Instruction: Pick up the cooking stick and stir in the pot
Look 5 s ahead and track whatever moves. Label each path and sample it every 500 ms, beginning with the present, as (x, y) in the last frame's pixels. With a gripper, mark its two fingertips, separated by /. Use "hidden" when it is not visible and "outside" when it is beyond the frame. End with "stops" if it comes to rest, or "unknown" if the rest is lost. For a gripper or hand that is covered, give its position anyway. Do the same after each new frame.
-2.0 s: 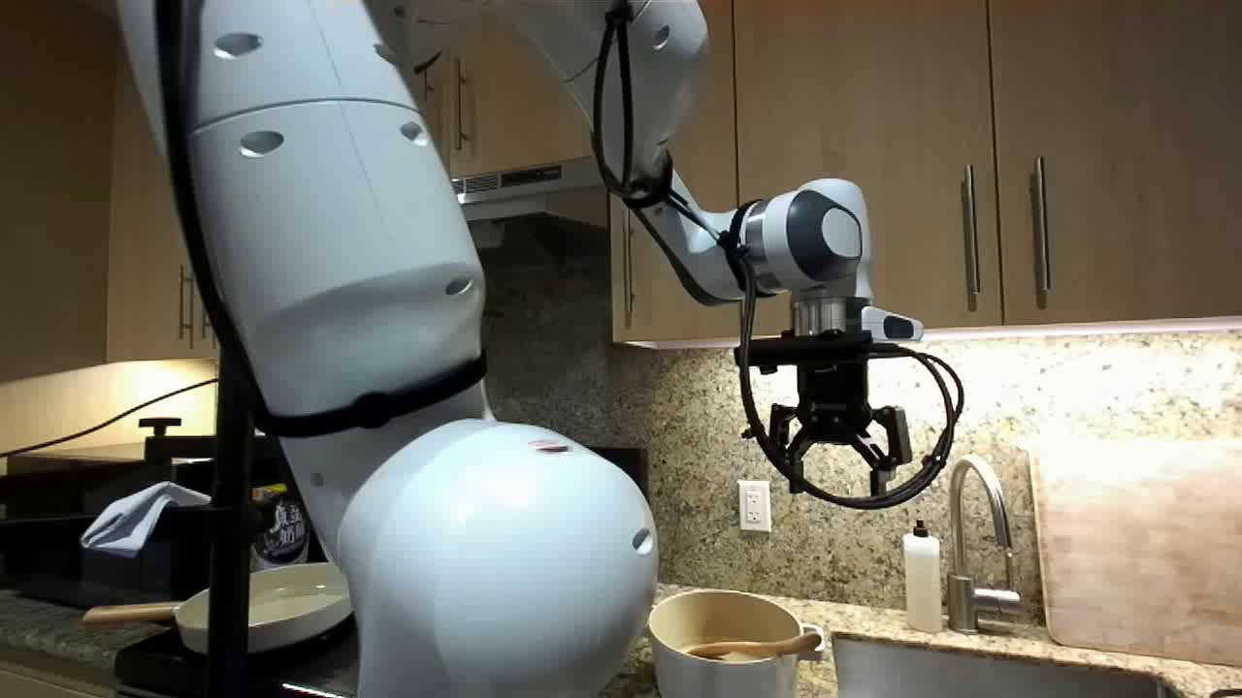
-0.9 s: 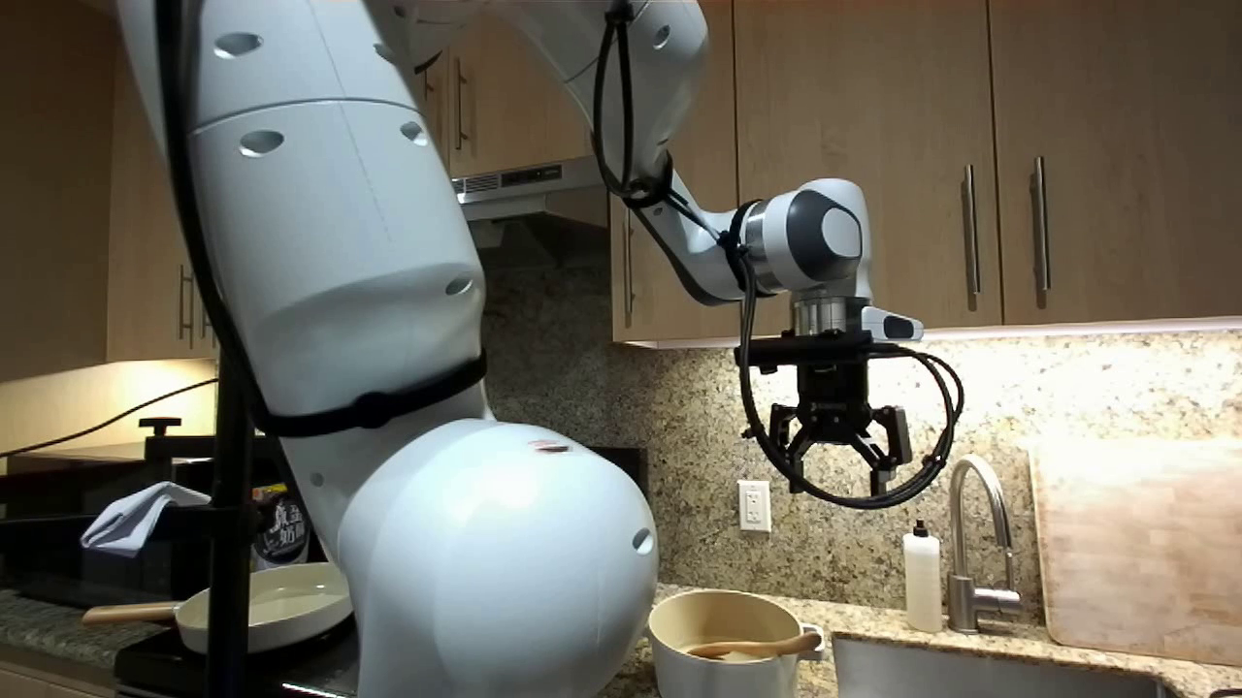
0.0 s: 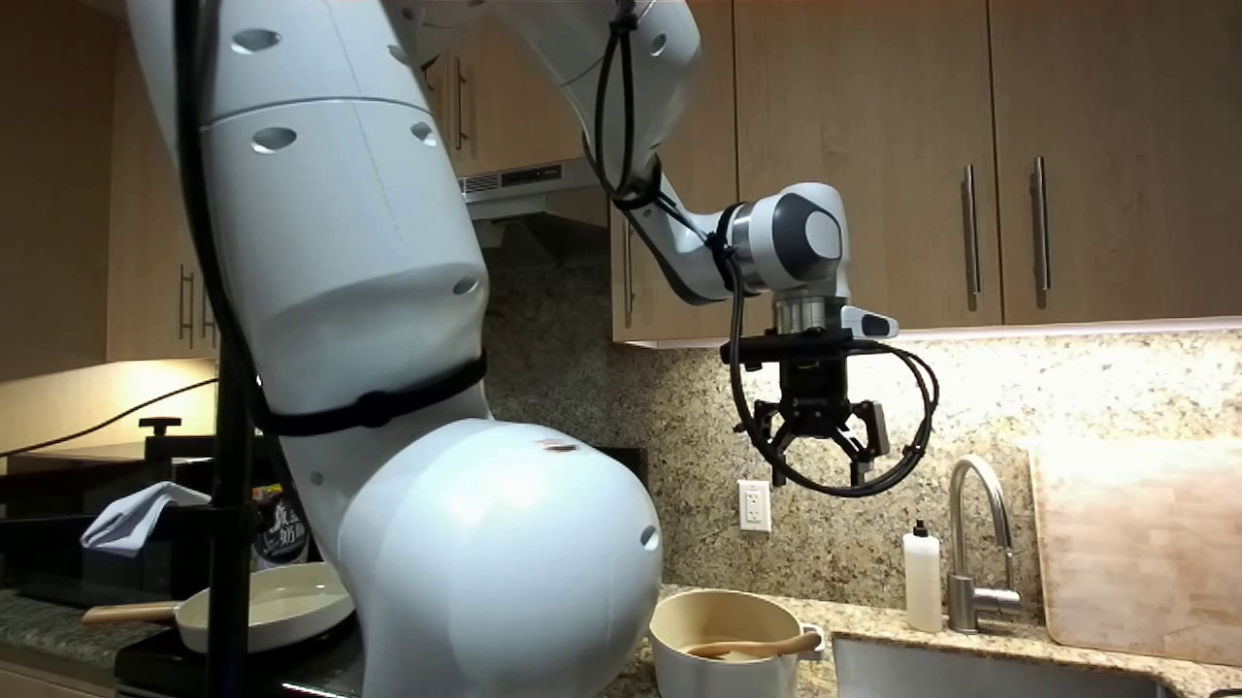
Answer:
gripper: (856, 498)/(784, 488) (838, 493)/(767, 486) (833, 507)/(761, 500) (833, 524)/(762, 514) (849, 544)/(779, 532) (861, 558)/(794, 541) (846, 584)/(783, 559) (844, 590)/(785, 559) (843, 599)/(791, 559) (865, 630)/(819, 580) (850, 620)/(805, 569)

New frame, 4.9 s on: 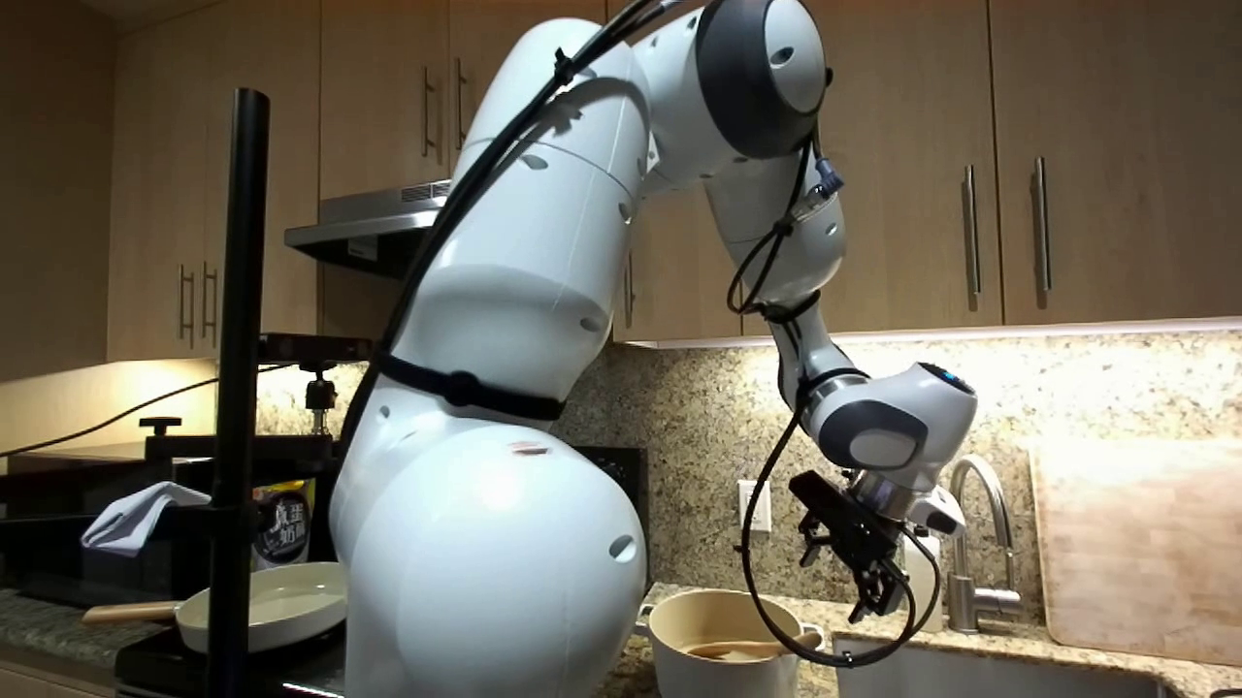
gripper: (851, 621)/(806, 570) (854, 621)/(809, 570) (871, 636)/(825, 583) (875, 650)/(827, 598) (876, 668)/(823, 618) (857, 672)/(804, 625) (842, 668)/(807, 636) (833, 668)/(823, 660) (838, 681)/(809, 653) (852, 679)/(799, 628) (841, 670)/(787, 619)

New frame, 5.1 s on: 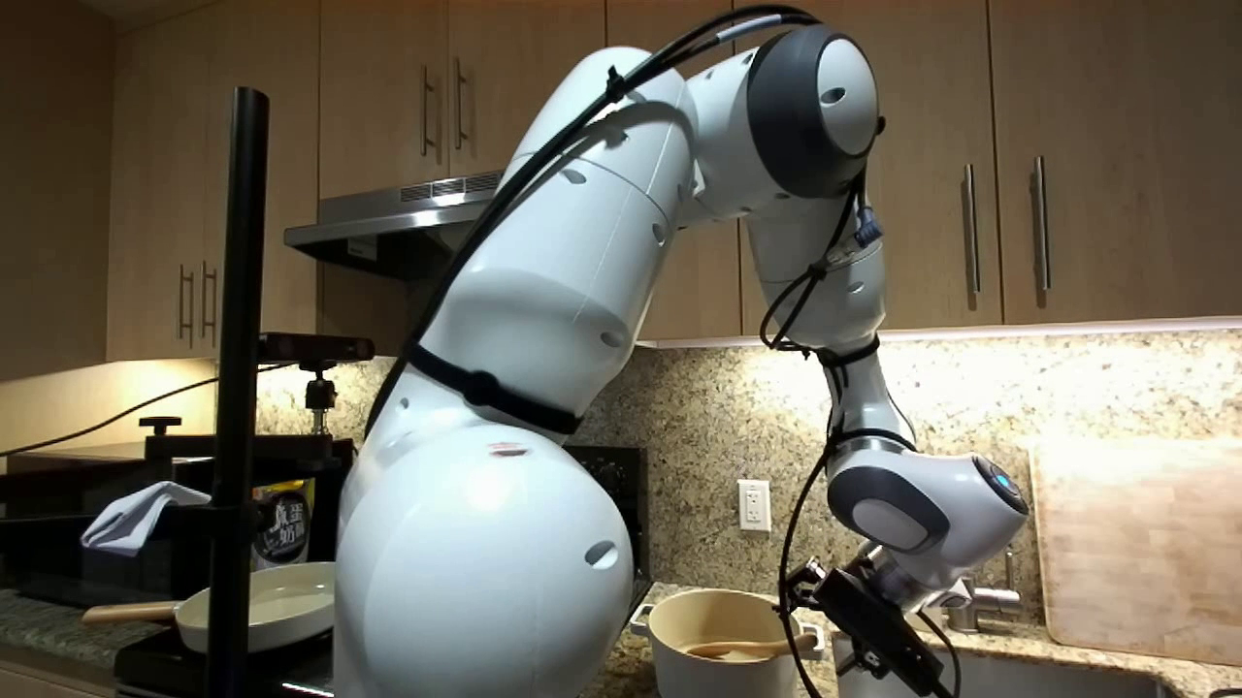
wooden spatula: (753, 648) (753, 646) (753, 643) (761, 637) (783, 621) (799, 606) (788, 589) (771, 588) (757, 588) (747, 589) (739, 589)
gripper: (835, 671)/(783, 620) (815, 664)/(788, 637) (804, 653)/(789, 639) (797, 648)/(782, 635) (800, 619)/(784, 608) (830, 574)/(813, 567) (810, 525)/(795, 521) (787, 504)/(776, 501) (769, 508)/(760, 505) (759, 516)/(751, 512) (758, 516)/(749, 512)

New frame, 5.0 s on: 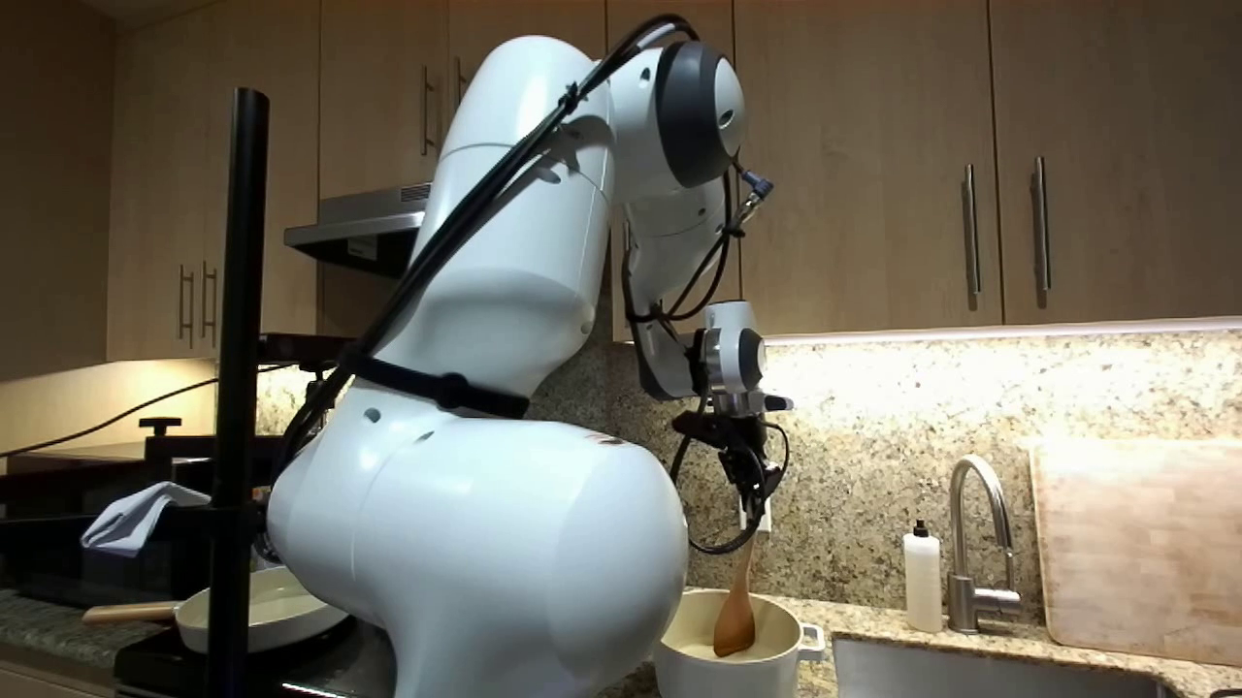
wooden spatula: (739, 589) (728, 588) (726, 588) (727, 589) (728, 591) (732, 596) (739, 605) (760, 604) (768, 591) (781, 594) (791, 596)
gripper: (758, 516)/(749, 512) (746, 516)/(738, 512) (746, 520)/(738, 515) (750, 529)/(742, 523) (748, 534)/(741, 527) (747, 539)/(740, 532) (752, 545)/(745, 537) (775, 541)/(768, 534) (789, 510)/(781, 505) (802, 523)/(794, 518) (825, 540)/(816, 534)

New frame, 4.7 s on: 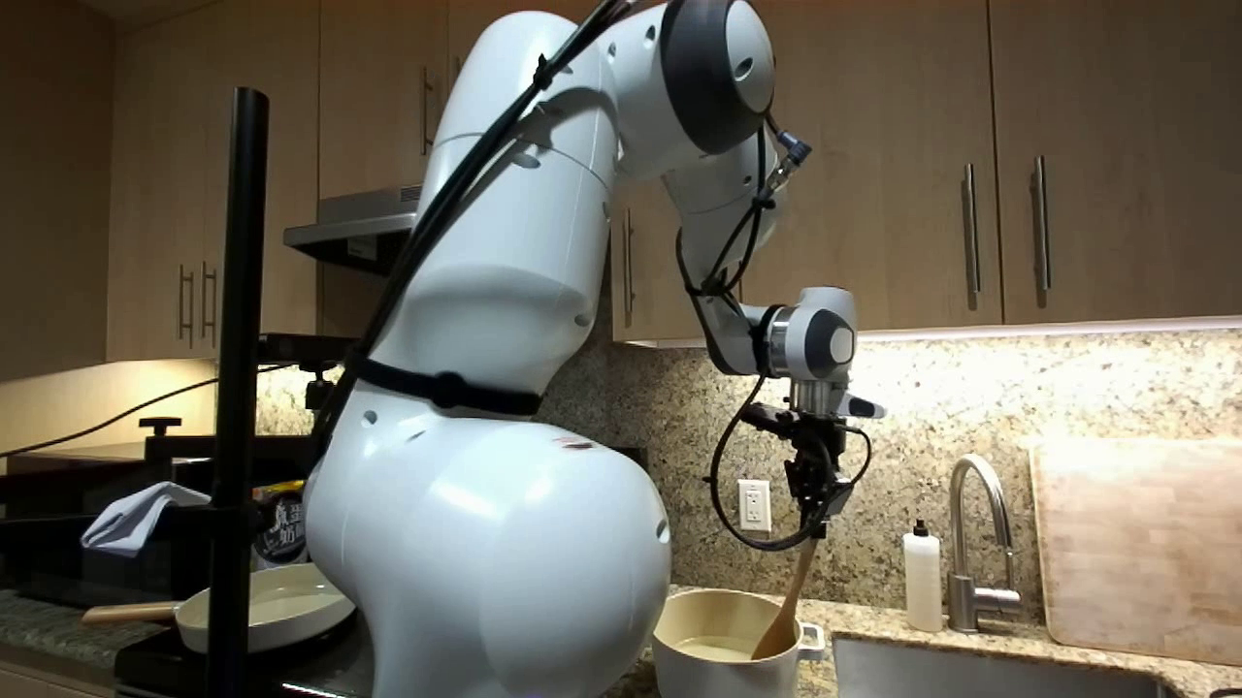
wooden spatula: (792, 599) (790, 594) (759, 597) (745, 595) (749, 597) (767, 596) (778, 595) (769, 595) (753, 595) (741, 594) (723, 598)
gripper: (817, 540)/(808, 534) (823, 532)/(814, 527) (797, 531)/(787, 527) (779, 528)/(769, 524) (788, 533)/(777, 529) (805, 536)/(794, 532) (815, 528)/(805, 524) (804, 524)/(794, 520) (788, 518)/(777, 515) (781, 520)/(769, 516) (764, 528)/(753, 524)

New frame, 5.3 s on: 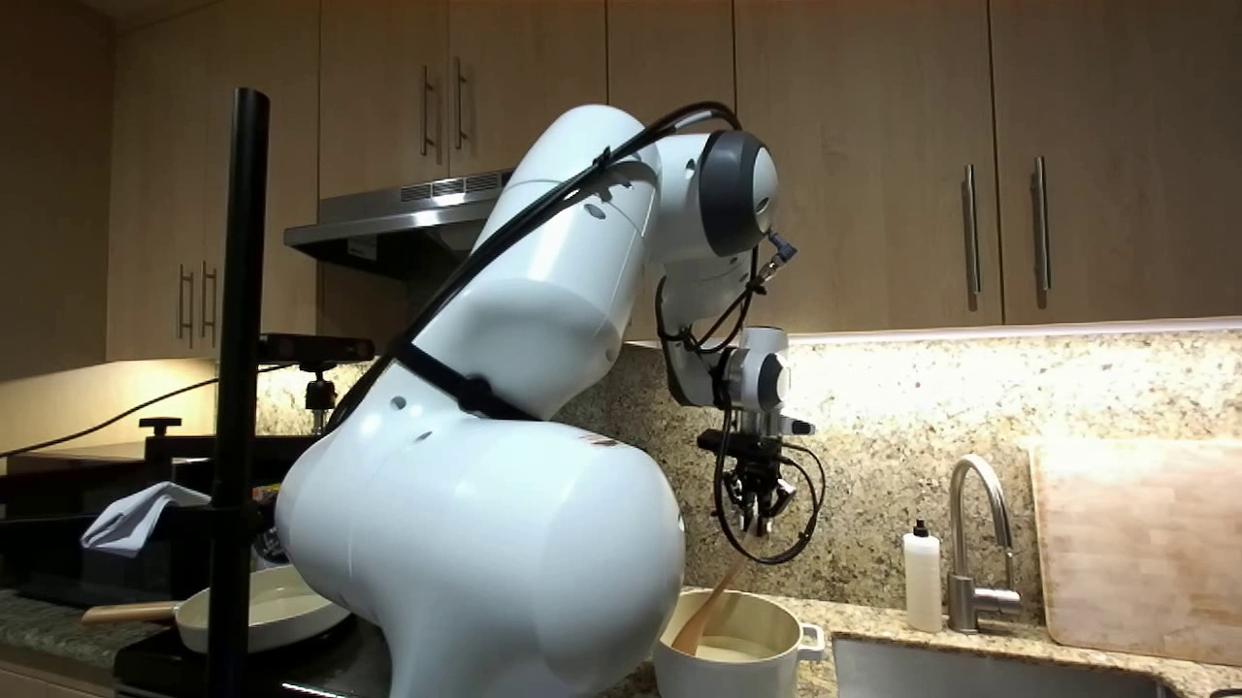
wooden spatula: (712, 601) (720, 601) (744, 608) (771, 605) (770, 603) (742, 607) (732, 611) (746, 612) (779, 609) (785, 607) (758, 608)
gripper: (760, 537)/(749, 533) (774, 547)/(764, 540) (800, 563)/(791, 554) (847, 541)/(838, 532) (843, 533)/(835, 526) (809, 539)/(801, 533) (800, 552)/(792, 545) (813, 571)/(806, 562) (865, 551)/(856, 542) (868, 548)/(860, 540) (833, 549)/(825, 542)

